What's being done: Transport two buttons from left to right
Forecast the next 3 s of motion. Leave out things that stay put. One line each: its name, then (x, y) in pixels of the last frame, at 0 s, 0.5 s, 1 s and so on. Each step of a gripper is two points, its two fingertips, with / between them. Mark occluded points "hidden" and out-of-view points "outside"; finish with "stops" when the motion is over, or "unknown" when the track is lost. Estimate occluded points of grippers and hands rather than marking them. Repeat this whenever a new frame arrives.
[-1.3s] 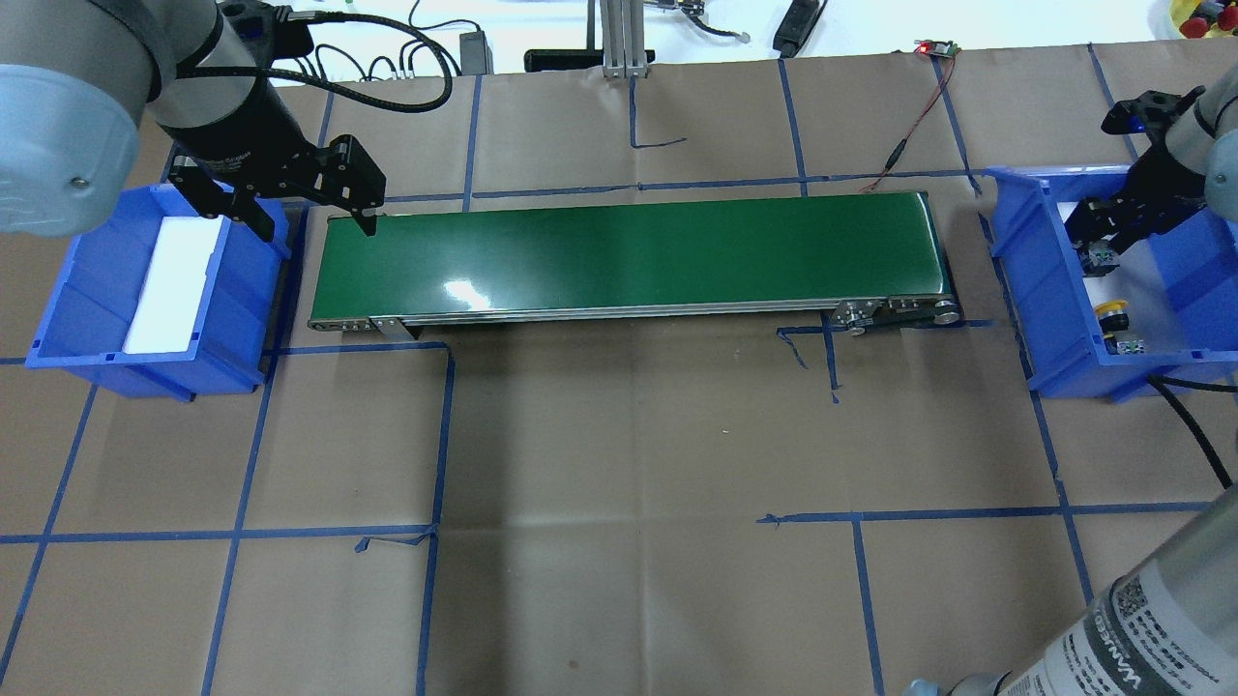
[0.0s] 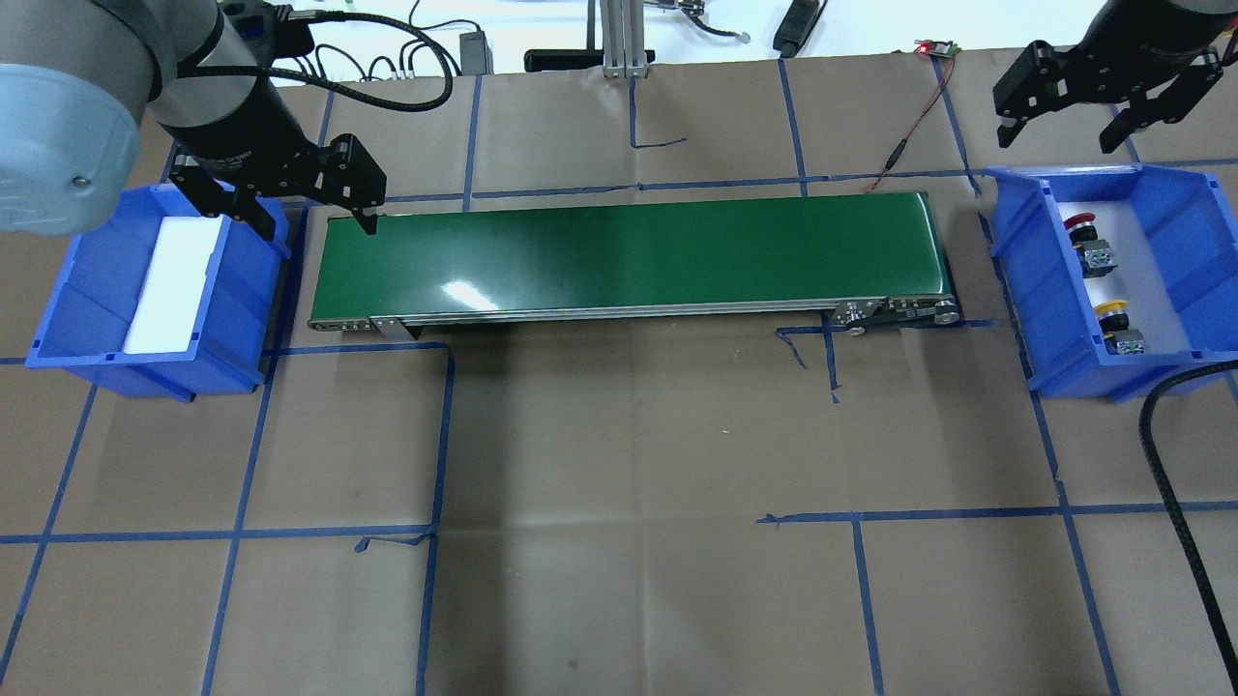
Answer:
robot's right gripper: (1007, 139)/(1102, 144) (915, 154)/(1019, 160) (849, 205)/(951, 207) (843, 227)/(947, 228) stops

